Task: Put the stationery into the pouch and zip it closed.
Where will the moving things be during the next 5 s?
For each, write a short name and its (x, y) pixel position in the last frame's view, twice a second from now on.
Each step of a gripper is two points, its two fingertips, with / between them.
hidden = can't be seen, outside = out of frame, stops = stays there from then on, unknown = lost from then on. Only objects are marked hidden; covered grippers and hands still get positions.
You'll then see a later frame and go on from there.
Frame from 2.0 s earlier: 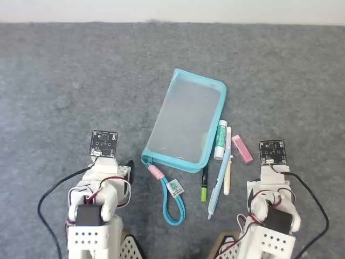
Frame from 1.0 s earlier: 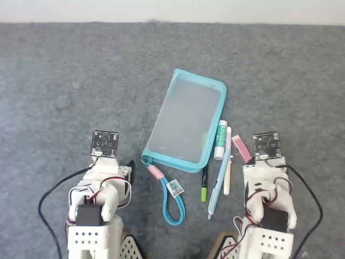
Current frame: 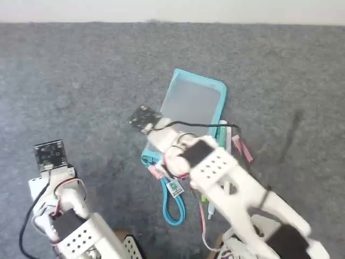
blue-trimmed mesh zipper pouch: (186, 121) (186, 121) (186, 121) (186, 121) (186, 120) (187, 119) (195, 111) (206, 106) (205, 107) (203, 109) (203, 110)
left gripper: (60, 167)/(70, 165) (62, 166)/(72, 163) (64, 165)/(75, 162) (66, 164)/(77, 161) (68, 163)/(79, 160) (72, 162)/(83, 159) (94, 153)/(108, 152) (124, 137)/(150, 139) (135, 128)/(170, 136) (137, 128)/(171, 138) (143, 132)/(174, 144)
right gripper: (162, 157)/(168, 152) (158, 164)/(167, 157) (154, 171)/(166, 162) (153, 175)/(165, 165) (155, 174)/(163, 168) (159, 168)/(164, 164) (176, 152)/(180, 148) (191, 143)/(196, 139) (186, 147)/(191, 144) (180, 154)/(185, 150) (181, 153)/(186, 149)

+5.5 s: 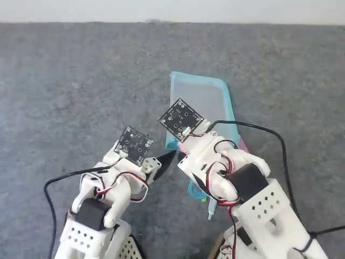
blue-trimmed mesh zipper pouch: (202, 111) (202, 111) (202, 111) (199, 110) (184, 111) (167, 105) (162, 104) (161, 104) (159, 104) (158, 103) (156, 102)
left gripper: (148, 135)/(177, 151) (144, 128)/(172, 144) (146, 129)/(172, 143) (150, 129)/(163, 138) (136, 125)/(142, 129) (122, 122)/(126, 124) (118, 122)/(122, 123) stops
right gripper: (182, 153)/(187, 149) (182, 154)/(187, 150) (181, 158)/(186, 154) (180, 159)/(186, 155) (190, 151)/(195, 147) (196, 146)/(201, 142) (187, 156)/(193, 151) (182, 156)/(200, 135) (179, 153)/(211, 112) (175, 147)/(212, 101) (176, 144)/(208, 99)

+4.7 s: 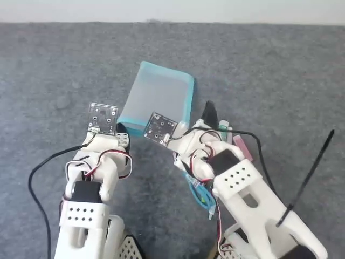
blue-trimmed mesh zipper pouch: (157, 103) (155, 101) (155, 101) (154, 101) (160, 100) (164, 100) stops
left gripper: (115, 121)/(120, 122) (115, 121)/(120, 122) (115, 121)/(120, 122) (115, 121)/(119, 122) (123, 124)/(127, 125) (129, 125)/(133, 126) stops
right gripper: (174, 145)/(209, 100) (177, 144)/(208, 98) (177, 138)/(210, 92) (172, 135)/(196, 100) (174, 136)/(191, 113) (178, 139)/(193, 117) (178, 141)/(196, 109) (174, 138)/(192, 106) (174, 136)/(187, 109) (174, 134)/(182, 119) (175, 133)/(182, 124)

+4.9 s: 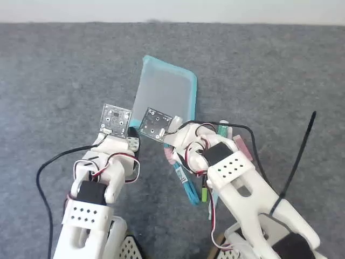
blue-trimmed mesh zipper pouch: (164, 99) (165, 99) (162, 101) (160, 101) (159, 105) (157, 111) (155, 118) (140, 111) (136, 110) stops
left gripper: (128, 126)/(132, 127) (130, 126)/(134, 127) (127, 124)/(131, 125) (125, 123)/(130, 124) (123, 121)/(127, 125) (120, 119)/(125, 127) (117, 117)/(122, 129) (102, 117)/(108, 128) stops
right gripper: (175, 133)/(182, 124) (176, 133)/(183, 125) (176, 133)/(191, 116) (177, 131)/(190, 117) (177, 134)/(187, 124) (175, 143)/(185, 132) (173, 151)/(183, 140) (162, 162)/(178, 133) (150, 162)/(164, 138) (136, 158)/(148, 144) (147, 146)/(153, 142)

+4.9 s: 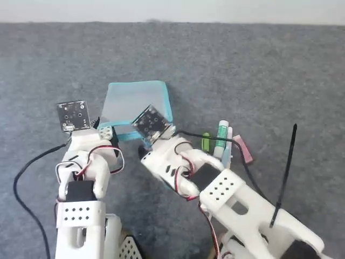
right gripper: (142, 147)/(149, 143) (165, 141)/(171, 137) (176, 133)/(183, 129) (184, 148)/(194, 137) (223, 142)/(235, 134) (227, 144)/(243, 136) (232, 146)/(250, 139) (234, 145)/(251, 138) (235, 143)/(251, 136) (233, 145)/(250, 137) (233, 146)/(248, 140)

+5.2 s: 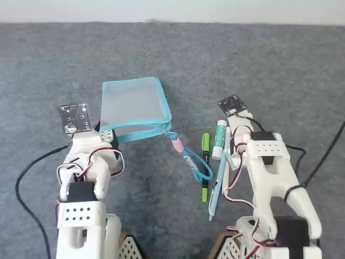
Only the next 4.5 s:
blue-trimmed mesh zipper pouch: (135, 109) (135, 109) (135, 109) (135, 110) (142, 110) (148, 109) (149, 106) (149, 104) (148, 110) (146, 113)
left gripper: (100, 121)/(107, 131) (100, 121)/(107, 131) (101, 122)/(107, 131) (101, 122)/(107, 132) (108, 121)/(113, 132) (115, 124)/(120, 133) (118, 126)/(124, 133) (118, 125)/(124, 133) (114, 123)/(120, 133) (109, 122)/(115, 133)
right gripper: (233, 146)/(247, 140) (235, 147)/(244, 143) (228, 139)/(237, 134) (220, 131)/(229, 126) (174, 132)/(182, 126) (149, 124)/(158, 117) (143, 114)/(155, 105) (144, 110)/(157, 99) (182, 132)/(195, 122) (209, 147)/(222, 138)

